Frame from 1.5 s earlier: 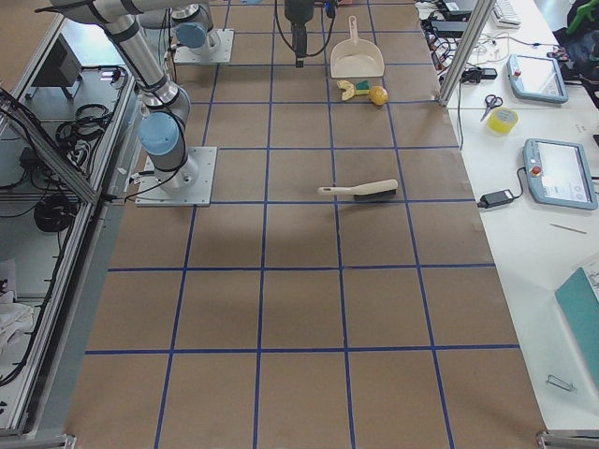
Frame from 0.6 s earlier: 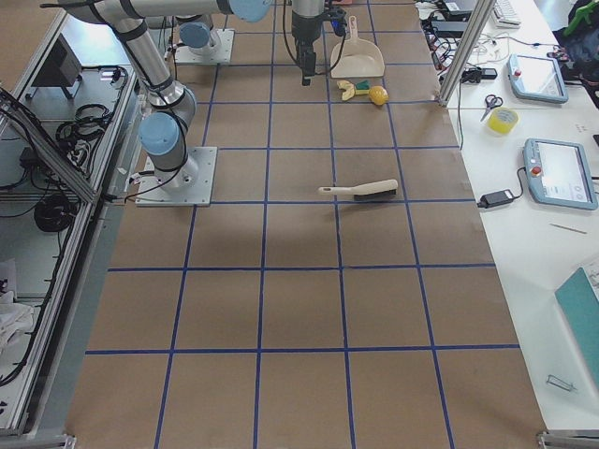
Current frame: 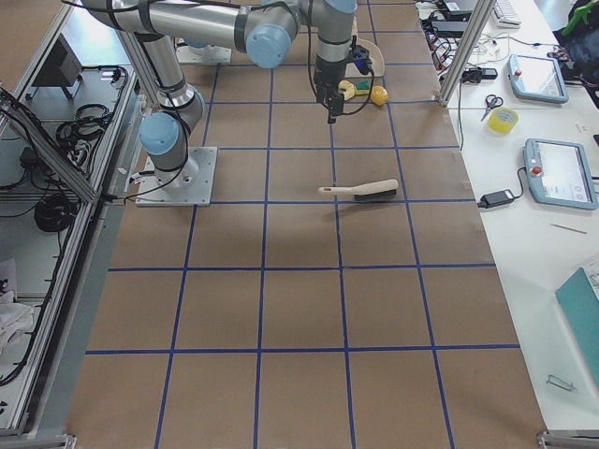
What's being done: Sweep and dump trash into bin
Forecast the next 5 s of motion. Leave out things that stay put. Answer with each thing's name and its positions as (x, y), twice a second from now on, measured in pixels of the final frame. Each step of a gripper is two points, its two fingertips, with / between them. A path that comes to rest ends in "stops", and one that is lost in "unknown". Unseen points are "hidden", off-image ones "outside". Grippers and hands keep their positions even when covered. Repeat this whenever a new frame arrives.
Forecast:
beige hand brush with black bristles: (365, 190) (365, 190) (365, 190) (365, 190) (365, 190) (365, 190) (366, 187) (368, 183) (369, 173) (368, 147) (368, 121)
robot's left gripper: outside/(321, 1) (353, 8)/(336, 13) (367, 21)/(349, 21) (368, 26)/(350, 26) (363, 29)/(345, 29) (361, 33)/(343, 32) (357, 35)/(346, 34) stops
robot's right gripper: (321, 104)/(332, 124) (328, 141)/(339, 160) (332, 164)/(342, 184) (332, 176)/(342, 197) (331, 181)/(340, 201) (329, 185)/(337, 202) (329, 190)/(335, 201) (331, 192)/(334, 198) (337, 179)/(339, 185) (341, 147)/(342, 152) (337, 116)/(337, 121)

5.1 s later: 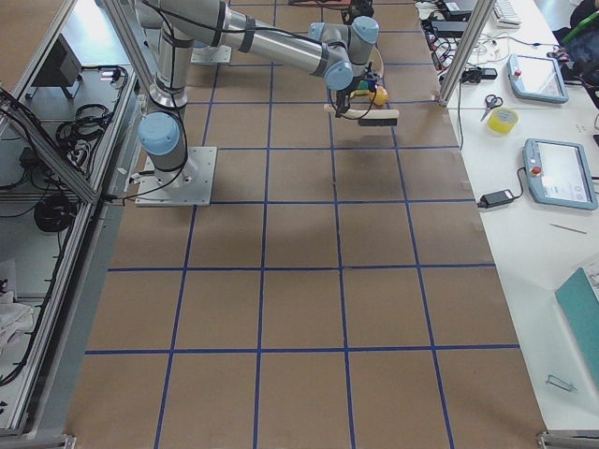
beige hand brush with black bristles: (368, 115) (367, 107) (366, 99) (361, 89) (355, 79) (352, 66) (350, 57) (343, 54) (330, 63) (319, 71) (321, 73)
orange-yellow toy potato: (378, 95) (378, 94) (377, 93) (376, 83) (374, 73) (371, 65) (369, 62) (368, 60) stops
green and yellow sponge: (361, 88) (361, 87) (361, 87) (360, 80) (358, 74) hidden hidden (351, 60) stops
pale curved bread piece: (346, 89) (346, 89) (346, 89) (344, 87) (341, 86) (335, 83) (335, 83) (335, 83) (335, 83) (335, 83) hidden
robot's right gripper: (337, 112)/(337, 117) (338, 103)/(339, 107) (338, 96)/(338, 100) (334, 86)/(334, 90) (327, 73)/(327, 77) (322, 59)/(321, 63) (319, 48)/(318, 53) (317, 40)/(316, 44) (304, 44)/(302, 48) (292, 55)/(289, 58) (292, 61)/(289, 64)

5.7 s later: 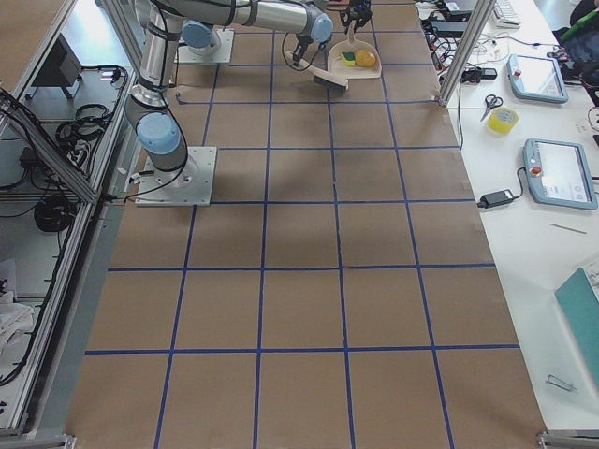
beige hand brush with black bristles: (323, 76) (330, 70) (335, 64) (334, 62) (332, 64) (343, 76) (353, 94) (361, 135) (367, 168) (368, 175) (369, 183)
beige dustpan: (355, 57) (355, 57) (355, 57) (355, 57) (355, 53) (357, 38) (358, 26) hidden hidden hidden hidden
orange-yellow toy potato: (366, 58) (366, 58) (366, 58) (366, 58) (366, 54) (368, 39) (369, 27) hidden hidden hidden hidden
robot's left gripper: (353, 36)/(346, 35) (353, 35)/(347, 35) (353, 36)/(347, 35) (353, 35)/(347, 35) (354, 33)/(347, 33) (356, 25)/(349, 25) (355, 3)/(348, 3) outside outside outside outside
robot's right gripper: (298, 63)/(295, 66) (306, 58)/(304, 62) (309, 51)/(307, 55) (305, 47)/(303, 51) (303, 48)/(301, 52) (315, 60)/(314, 64) (320, 88)/(320, 93) (328, 133)/(328, 139) (332, 166)/(332, 172) (334, 178)/(335, 184) (335, 181)/(336, 187)

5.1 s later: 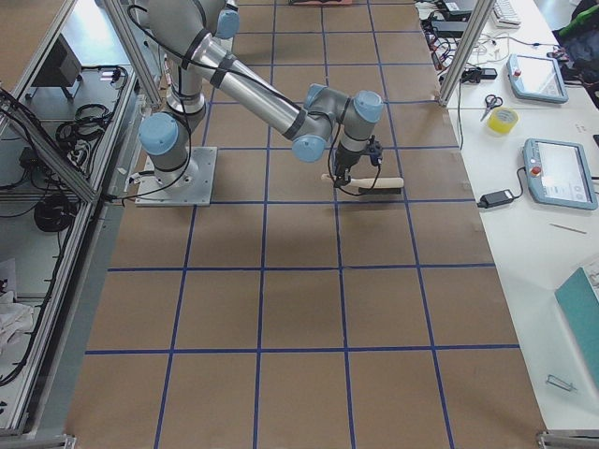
robot's right gripper: (335, 181)/(336, 187) (335, 182)/(336, 188) (335, 182)/(336, 188) (335, 183)/(336, 188) (335, 183)/(335, 189) (335, 183)/(336, 190) (338, 172)/(340, 192) (343, 142)/(345, 163) (334, 96)/(338, 115) (322, 78)/(325, 97) (313, 64)/(316, 84)

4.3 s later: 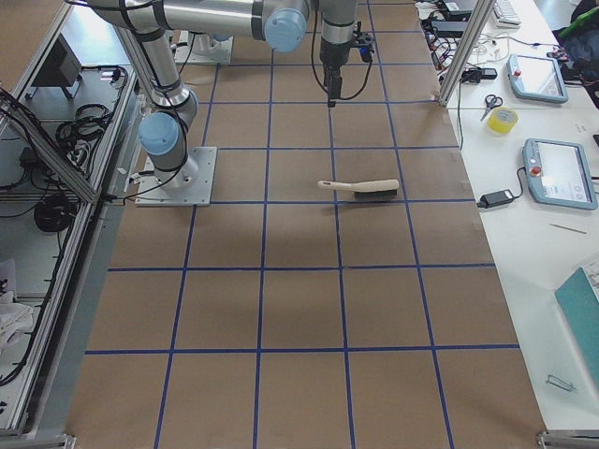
robot's right gripper: (328, 87)/(331, 106) (316, 68)/(318, 88) (315, 60)/(318, 80) (315, 62)/(320, 82) (313, 70)/(318, 88) stops

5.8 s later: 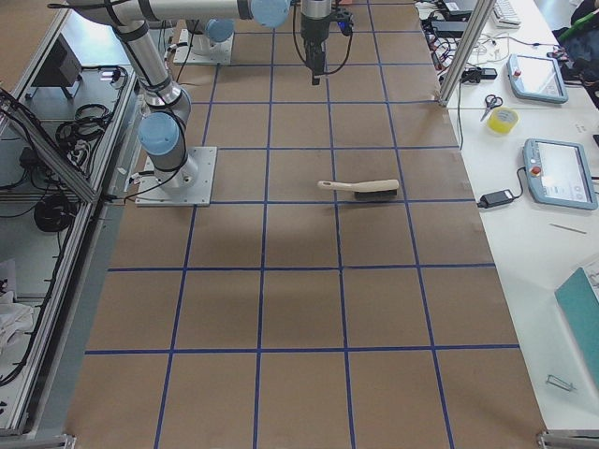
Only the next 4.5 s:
beige dustpan: hidden hidden hidden hidden hidden (352, 19) (357, 42) (359, 51) stops
robot's left gripper: outside outside outside outside outside outside (362, 21)/(355, 20) (363, 29)/(356, 28) (362, 30)/(355, 29) (362, 23)/(350, 23)

